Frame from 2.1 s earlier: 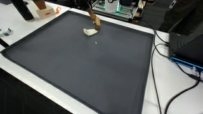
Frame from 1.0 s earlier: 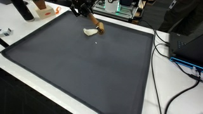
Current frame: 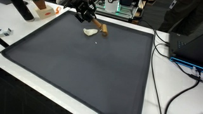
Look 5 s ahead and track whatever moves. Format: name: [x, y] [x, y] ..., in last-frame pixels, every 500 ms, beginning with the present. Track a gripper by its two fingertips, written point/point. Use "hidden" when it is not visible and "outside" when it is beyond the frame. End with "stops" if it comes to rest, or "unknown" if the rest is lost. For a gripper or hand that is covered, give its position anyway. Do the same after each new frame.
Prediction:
wooden hand roller: [101, 27] [102, 27] [101, 28] [101, 28] [100, 28] [100, 27] [99, 24] [98, 20] [97, 15] [93, 9] [89, 6]
black robot gripper: [92, 21]/[95, 18] [93, 21]/[95, 19] [92, 23]/[95, 20] [91, 24]/[94, 21] [91, 23]/[93, 20] [90, 22]/[93, 19] [89, 18]/[92, 16] [88, 12]/[91, 10] [88, 6]/[91, 4] outside outside

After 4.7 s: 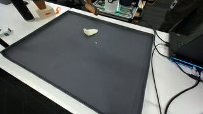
wooden hand roller: [91, 8] [88, 5] [89, 10] [90, 15] [91, 21] [90, 25] [88, 26] [87, 27] [86, 29] [85, 30] [84, 31]
black robot gripper: outside outside outside outside [88, 12]/[92, 13] [87, 18]/[91, 18] [85, 19]/[90, 19] [84, 19]/[88, 20] [83, 20]/[87, 21] [82, 21]/[86, 21] [81, 22]/[86, 22]

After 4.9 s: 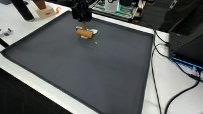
wooden hand roller: [84, 31] [83, 32] [83, 32] [82, 31] [80, 27] [90, 19] [95, 14] [99, 10] [103, 13] [105, 17] [104, 20]
black robot gripper: [82, 22]/[86, 22] [81, 22]/[85, 23] [80, 22]/[84, 22] [79, 20]/[83, 21] [76, 13]/[81, 14] outside outside outside outside [97, 6]/[101, 4] [96, 8]/[99, 6]

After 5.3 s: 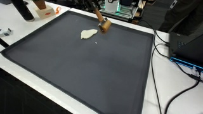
wooden hand roller: [103, 22] [102, 24] [100, 25] [98, 27] [96, 28] [93, 26] [90, 24] [87, 20] [88, 18] [86, 21] [82, 22]
black robot gripper: [95, 10]/[98, 9] [93, 12]/[96, 11] [91, 14]/[95, 13] [89, 16]/[93, 14] [88, 17]/[91, 15] [85, 15]/[89, 13] [83, 12]/[87, 10] [81, 7]/[85, 6] [82, 5]/[86, 4] [80, 9]/[84, 8] [78, 11]/[82, 11]

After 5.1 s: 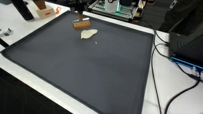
black robot gripper: [77, 12]/[82, 12] [78, 12]/[82, 12] [78, 13]/[82, 13] [77, 15]/[82, 15] [77, 15]/[81, 15] [77, 16]/[81, 16] [77, 16]/[81, 16] [78, 17]/[82, 17] [77, 17]/[82, 17] [76, 18]/[80, 17] [75, 18]/[79, 17]

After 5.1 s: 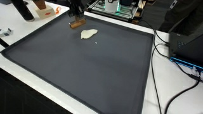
wooden hand roller: [77, 22] [77, 18] [81, 14] [84, 10] [85, 7] [85, 5] [86, 10] [88, 22] [89, 26] [90, 27] [90, 28]
black robot gripper: [75, 18]/[78, 16] [74, 11]/[78, 10] [75, 5]/[79, 4] outside outside outside outside [84, 10]/[89, 10] [86, 18]/[91, 18] [87, 20]/[91, 20] [88, 20]/[92, 20]

